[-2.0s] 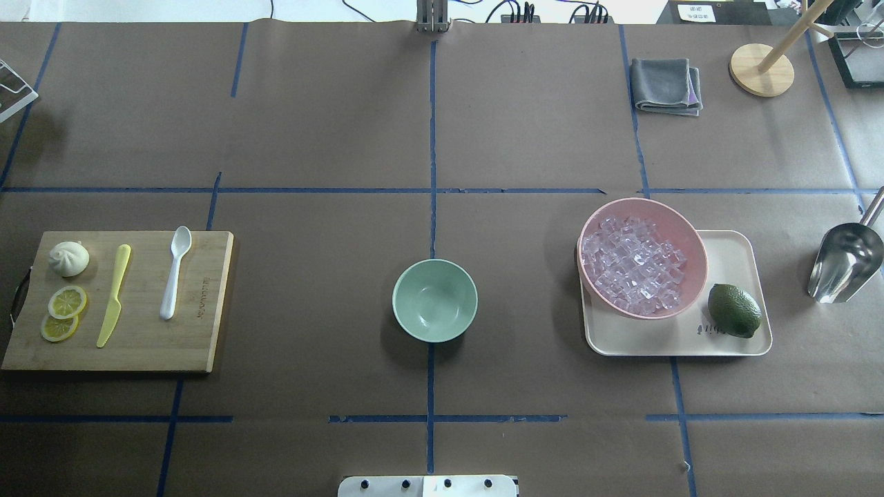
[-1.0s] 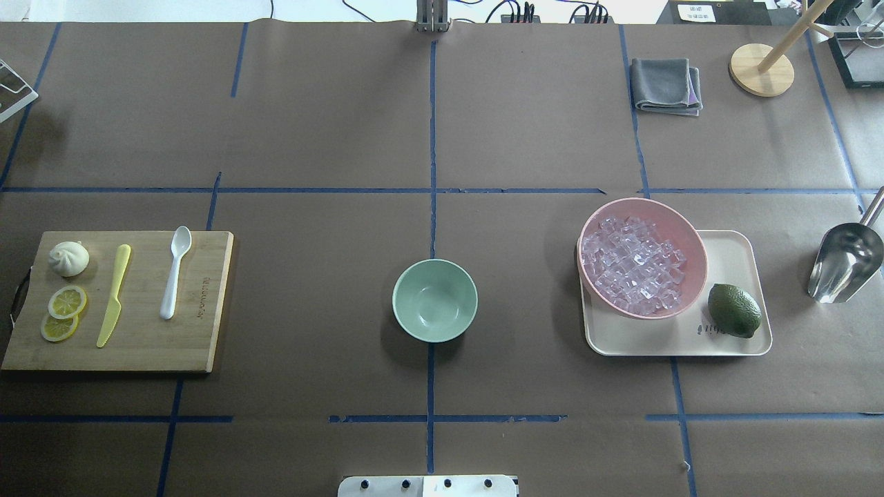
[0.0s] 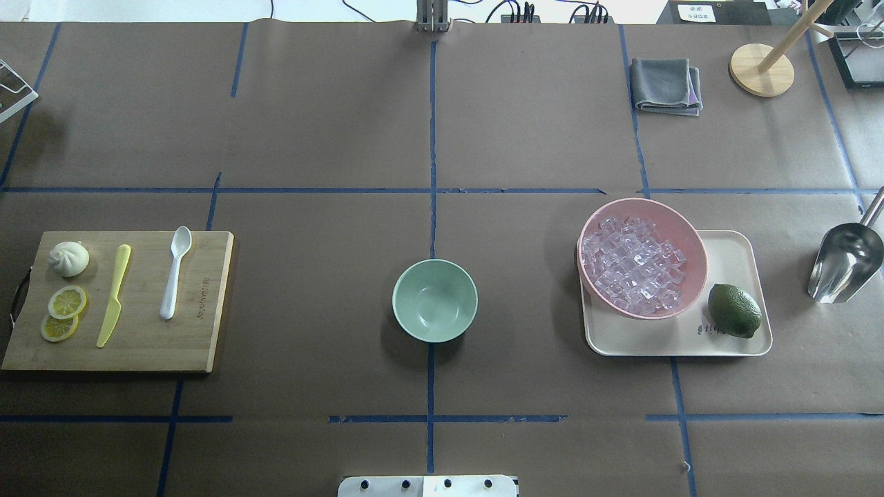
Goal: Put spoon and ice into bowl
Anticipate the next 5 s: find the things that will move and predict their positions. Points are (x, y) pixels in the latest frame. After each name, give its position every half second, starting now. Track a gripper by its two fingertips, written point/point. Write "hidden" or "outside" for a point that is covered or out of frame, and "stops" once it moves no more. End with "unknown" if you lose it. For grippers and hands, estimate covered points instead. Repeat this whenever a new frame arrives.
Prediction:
white plastic spoon: (175, 271) (175, 271) (175, 271) (175, 271) (175, 271) (175, 271) (175, 271) (175, 271) (175, 271) (183, 268) (219, 256)
robot's left gripper: outside outside/(26, 211) (68, 230)/(122, 233) (117, 247)/(169, 249) (135, 258)/(186, 260) (147, 257)/(194, 259) (153, 262)/(193, 264) (159, 264)/(196, 266) (167, 265)/(190, 267) (172, 266)/(182, 267) (175, 265)/(183, 265)

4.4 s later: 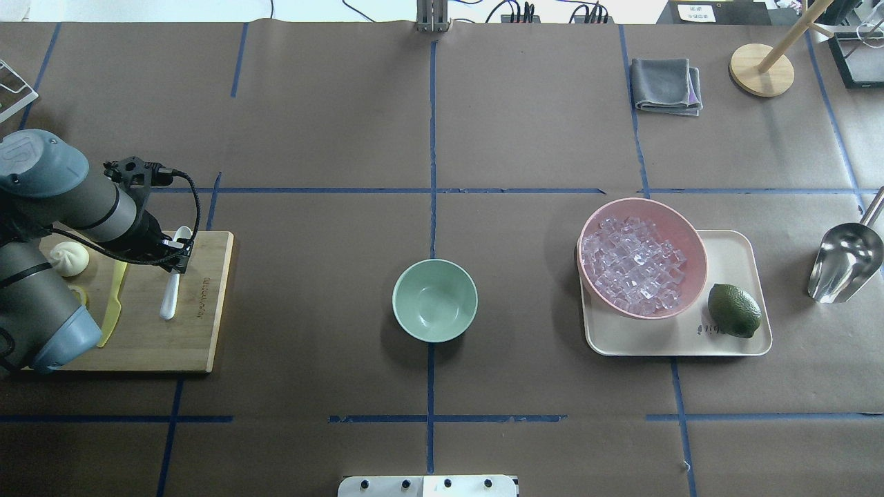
white plastic spoon: (175, 271) (212, 258) (248, 246) (293, 242) (382, 276) (437, 296) (447, 305) (446, 316) stops
robot's left gripper: (172, 266)/(183, 267) (174, 266)/(182, 266) (201, 244)/(209, 243) (296, 237)/(305, 235) (386, 276)/(394, 273) (435, 283)/(443, 279) (439, 292)/(447, 289) (436, 305)/(446, 301) (395, 303)/(445, 285) (317, 263)/(376, 247) (212, 234)/(276, 225)
robot's right gripper: outside outside outside (846, 142)/outside (758, 144)/(812, 160) (679, 156)/(734, 175) (665, 158)/(720, 177) (653, 163)/(709, 183) (635, 174)/(691, 192) (623, 192)/(679, 205) (622, 219)/(678, 225)

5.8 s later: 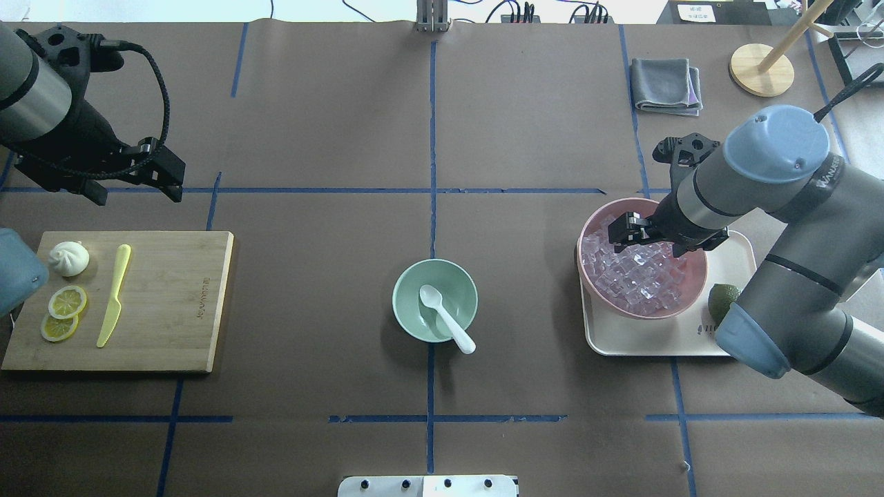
clear ice cube: (638, 257) (638, 257) (638, 257) (638, 257) (638, 257) (638, 257) (639, 257) (641, 257) (644, 254) (618, 247) (533, 252)
robot's left gripper: (107, 199)/(177, 196) (91, 199)/(162, 196) (88, 198)/(159, 195) (85, 198)/(157, 195) (85, 199)/(157, 195) (86, 199)/(157, 196) (85, 199)/(157, 196) (85, 200)/(157, 196) (86, 199)/(157, 196) (81, 205)/(152, 202) outside/(48, 207)
robot's right gripper: (618, 248)/(671, 252) (618, 250)/(665, 253) (621, 254)/(662, 257) (623, 255)/(656, 257) (627, 253)/(651, 255) (628, 253)/(653, 255) (629, 254)/(654, 256) (630, 255)/(653, 256) (632, 251)/(651, 253) (615, 244)/(635, 246) (523, 244)/(543, 245)

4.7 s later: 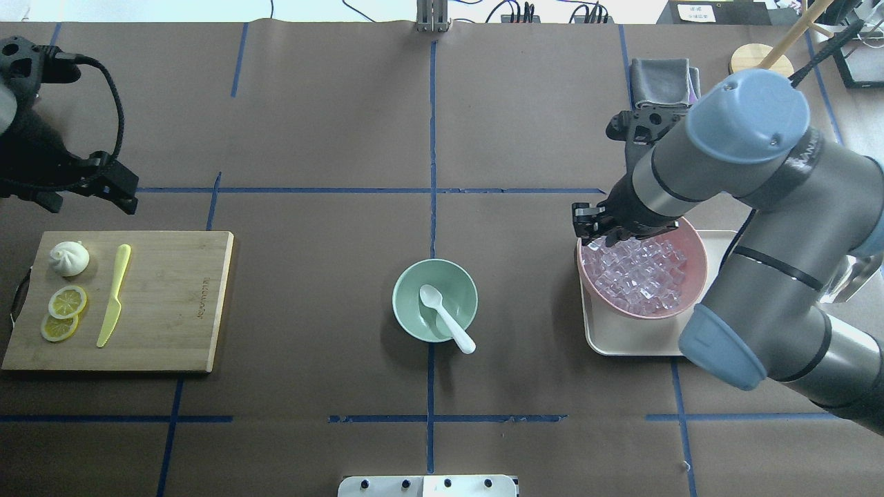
clear ice cube: (597, 243) (496, 258) (460, 274) (434, 291) (417, 304) (419, 308) stops
robot's left gripper: (60, 205)/(131, 206) outside/(4, 206) outside outside outside outside outside outside stops
robot's right gripper: (587, 241)/(607, 242) (488, 251)/(508, 252) (433, 282)/(452, 283) (421, 290)/(441, 290) (404, 277)/(456, 278) (487, 208)/(549, 207) (647, 150)/(708, 141) (809, 145)/(869, 128) outside outside outside

